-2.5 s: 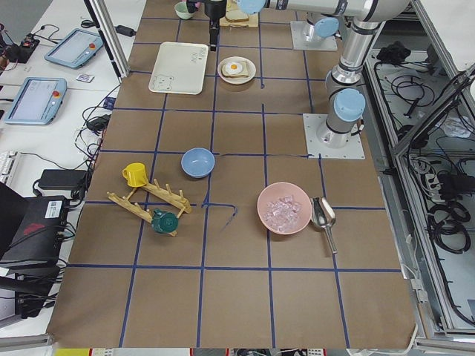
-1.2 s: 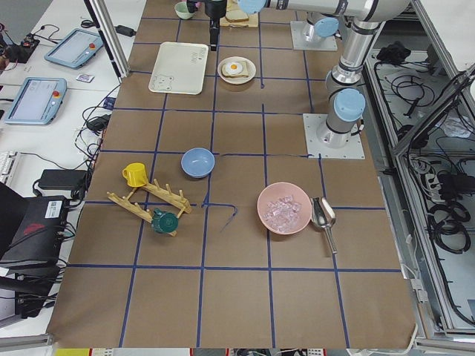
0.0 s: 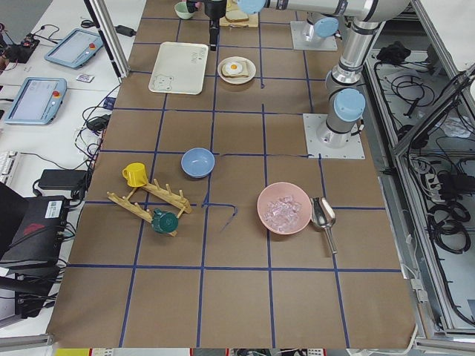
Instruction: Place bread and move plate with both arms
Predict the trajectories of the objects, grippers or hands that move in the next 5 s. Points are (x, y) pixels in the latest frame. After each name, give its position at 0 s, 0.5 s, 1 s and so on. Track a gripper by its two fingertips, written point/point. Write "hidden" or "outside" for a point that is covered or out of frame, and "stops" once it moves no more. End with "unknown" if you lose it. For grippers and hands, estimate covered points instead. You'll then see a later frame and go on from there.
robot's right gripper: outside outside outside outside (231, 1)/outside (227, 10)/outside (232, 17)/(232, 9) (232, 21)/(233, 14) (232, 22)/(233, 15) stops

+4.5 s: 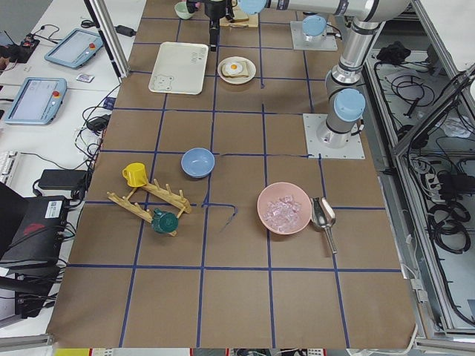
plain bread slice: (237, 15) (238, 14) (238, 13) (239, 11) (239, 12) (241, 21) (243, 31) (246, 47) (246, 54) (245, 59) (244, 62)
robot's right gripper: (232, 22)/(233, 16) (233, 20)/(233, 19) (233, 16)/(233, 15) (233, 8)/(233, 7) (231, 2)/(232, 1) (231, 2)/(231, 1) (235, 21)/(235, 21) (240, 41)/(240, 40) (240, 49)/(240, 48) (240, 56)/(240, 55) (237, 59)/(237, 59)

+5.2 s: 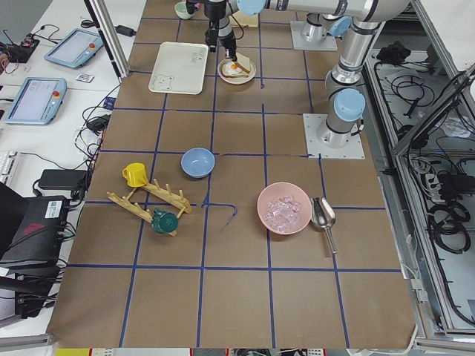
robot's left gripper: (213, 53)/(214, 38) (213, 53)/(214, 38) (213, 53)/(214, 37) (213, 53)/(214, 37) (214, 52)/(214, 37) (214, 52)/(214, 37) (214, 52)/(215, 37) (216, 56)/(216, 41) (216, 73)/(217, 59) (224, 94)/(223, 80) (231, 93)/(228, 80)
robot's right gripper: (236, 61)/(236, 61) (235, 66)/(235, 65) (231, 64)/(233, 57) (218, 37)/(220, 26) (221, 10)/(221, 0) (226, 0)/outside outside outside stops

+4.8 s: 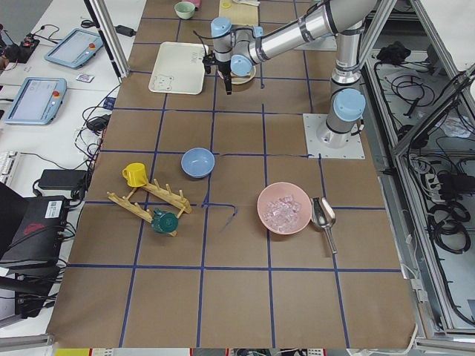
plain bread slice: hidden hidden hidden hidden hidden (220, 63) (216, 60) (209, 56) hidden hidden hidden
cream plate with bread and fried egg: (237, 70) (237, 70) (237, 71) (237, 72) (230, 70) (222, 68) (215, 64) (206, 60) (191, 62) (179, 64) (180, 67)
robot's left gripper: (229, 95)/(227, 82) (236, 92)/(232, 79) (240, 94)/(237, 82) (239, 91)/(238, 88) (236, 89)/(235, 87) (227, 83)/(227, 82) (218, 77)/(218, 76) (209, 71)/(209, 70) (191, 68)/(191, 67) (180, 76)/(180, 74) (181, 81)/(181, 79)

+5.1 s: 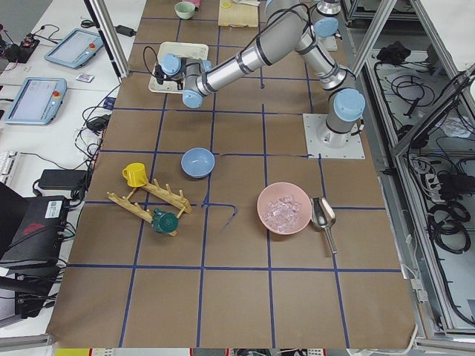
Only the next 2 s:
robot's left gripper: (181, 81)/(181, 80) (179, 81)/(178, 72) (183, 69)/(181, 51) (204, 57)/(202, 39) (220, 50)/(219, 35)

